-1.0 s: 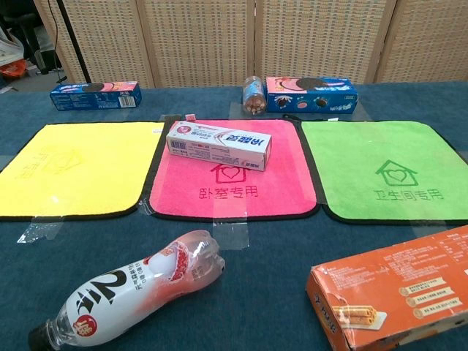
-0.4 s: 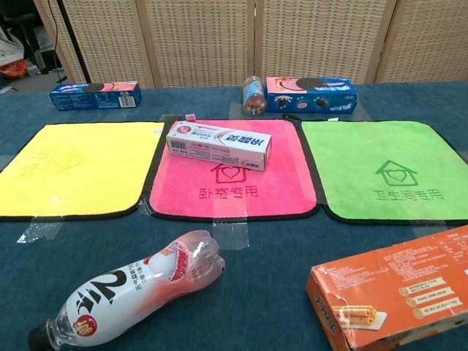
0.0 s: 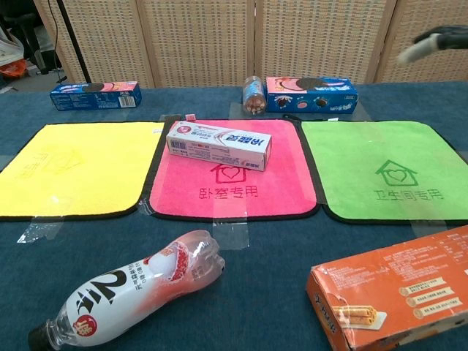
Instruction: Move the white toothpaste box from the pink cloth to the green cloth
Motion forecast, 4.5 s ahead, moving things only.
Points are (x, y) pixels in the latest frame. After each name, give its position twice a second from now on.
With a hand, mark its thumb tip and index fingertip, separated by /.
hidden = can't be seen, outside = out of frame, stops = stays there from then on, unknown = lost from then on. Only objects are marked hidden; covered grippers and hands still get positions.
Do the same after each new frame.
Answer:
white toothpaste box: (219, 146) (219, 146) (219, 146) (219, 146) (226, 146) (258, 150) (313, 161) (369, 169) (401, 172) (401, 172)
five-fingered robot hand: (467, 91)/(401, 59) (257, 68)/(210, 83) (205, 102)/(178, 116) (175, 120)/(158, 133) (177, 130)/(165, 147) (213, 125)/(203, 149) (268, 122)/(257, 148) (321, 129)/(310, 154) (363, 117)/(330, 105) (377, 96)/(312, 31)

